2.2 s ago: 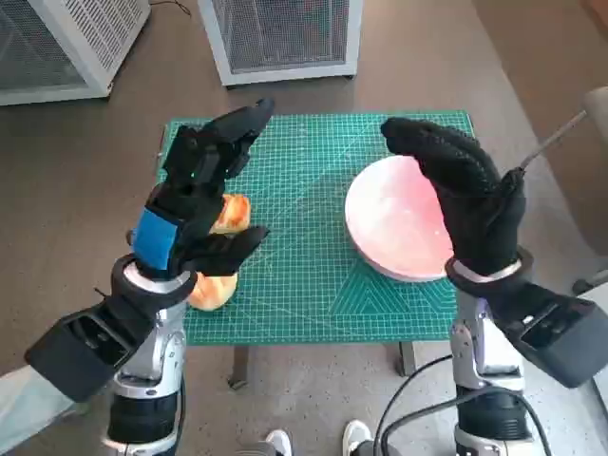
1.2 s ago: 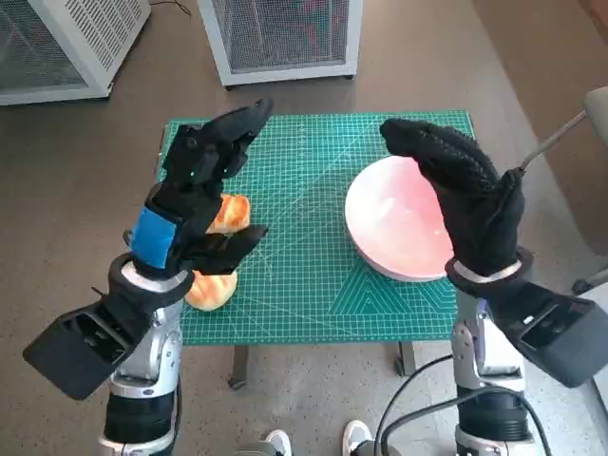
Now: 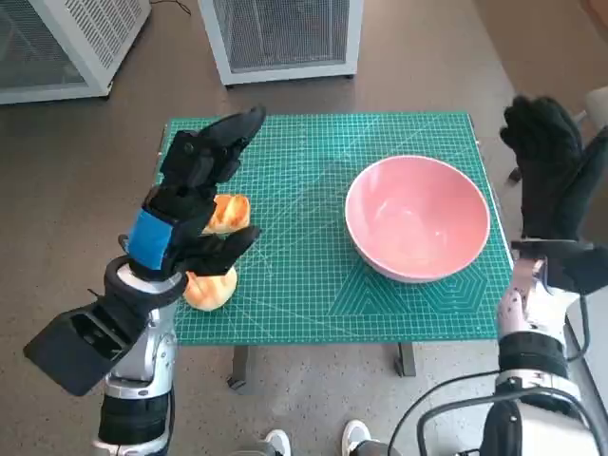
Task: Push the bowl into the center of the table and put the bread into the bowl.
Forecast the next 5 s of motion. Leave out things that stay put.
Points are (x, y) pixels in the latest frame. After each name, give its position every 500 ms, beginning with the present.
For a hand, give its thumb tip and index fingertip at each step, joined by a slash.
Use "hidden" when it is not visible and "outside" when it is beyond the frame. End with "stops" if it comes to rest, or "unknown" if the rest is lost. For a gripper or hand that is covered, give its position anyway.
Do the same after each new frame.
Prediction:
pink bowl: (416, 219) (416, 219) (416, 219) (410, 220) (394, 223) (374, 228) (358, 232) (348, 234) (340, 237) stops
left robot hand: (257, 230)/(261, 109) (256, 232)/(259, 112) (254, 232)/(257, 114) (251, 231)/(253, 113) (248, 231)/(249, 114) (244, 233)/(242, 117) (239, 236)/(234, 121) (232, 241)/(226, 126) (224, 243)/(217, 128) (222, 230)/(212, 120) (224, 219)/(215, 111)
right robot hand: (606, 131)/(543, 100) (591, 152)/(536, 131) (574, 170)/(525, 157) (551, 177)/(504, 167) (527, 173)/(480, 167) (502, 166)/(456, 160) (481, 157)/(436, 151) (474, 147)/(428, 141) (476, 129)/(426, 120) (522, 130)/(434, 98) (566, 164)/(430, 108)

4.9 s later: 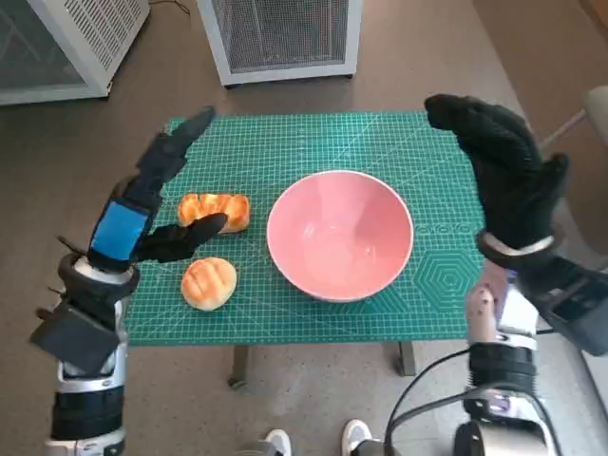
oblong ridged bread loaf: (214, 213) (214, 213) (214, 213) (214, 213) (214, 213) (216, 214) (217, 215) (219, 198) (232, 150) (278, 150) (318, 199)
left robot hand: (224, 219)/(212, 111) (225, 221)/(228, 115) (229, 222)/(239, 128) (226, 223)/(236, 146) (222, 228)/(232, 163) (220, 230)/(233, 176) (219, 232)/(235, 189) (219, 215)/(236, 174) (229, 173)/(255, 121) (265, 176)/(303, 120) (295, 214)/(345, 154)
right robot hand: (561, 158)/(429, 103) (572, 178)/(428, 119) (568, 179)/(423, 122) (568, 180)/(425, 124) (570, 182)/(427, 127) (575, 187)/(429, 130) (580, 191)/(432, 133) (581, 196)/(432, 139) (586, 198)/(435, 139) (584, 198)/(432, 140) (584, 199)/(430, 143)

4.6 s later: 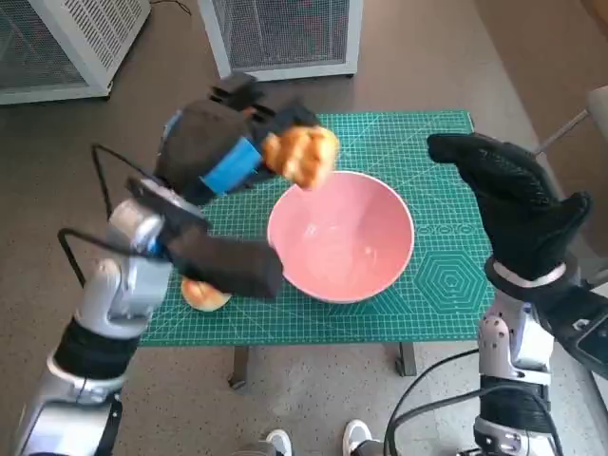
oblong ridged bread loaf: (289, 153) (325, 210) (359, 237) (351, 243) (343, 250) stops
left robot hand: (274, 179)/(314, 123) (301, 223)/(352, 162) (316, 252)/(374, 178) (300, 258)/(356, 163) (258, 268)/(308, 170) (214, 285)/(258, 191) (203, 304)/(247, 215) (199, 308)/(241, 229) (198, 308)/(239, 247) (199, 302)/(235, 251) (196, 300)/(230, 261)

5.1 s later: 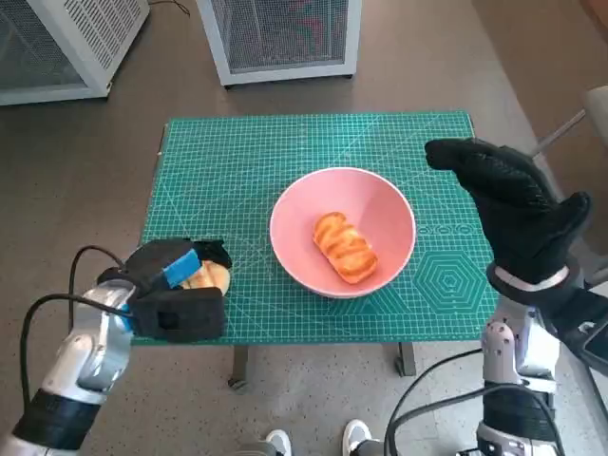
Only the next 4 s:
round bread bun: (202, 280) (213, 244) (259, 213) (319, 199) (337, 207) (336, 237) (330, 262) stops
left robot hand: (196, 300)/(229, 263) (207, 269)/(242, 222) (249, 240)/(292, 190) (305, 226)/(354, 180) (320, 233)/(371, 186) (315, 242)/(370, 184) (309, 244)/(364, 170) (298, 223)/(333, 121) (297, 200)/(286, 68)
right robot hand: (583, 198)/(429, 146) (579, 197)/(427, 148) (574, 196)/(424, 149) (572, 199)/(422, 150) (576, 203)/(425, 152) (576, 203)/(425, 151) (574, 198)/(424, 148) (589, 184)/(431, 136) (584, 169)/(429, 111)

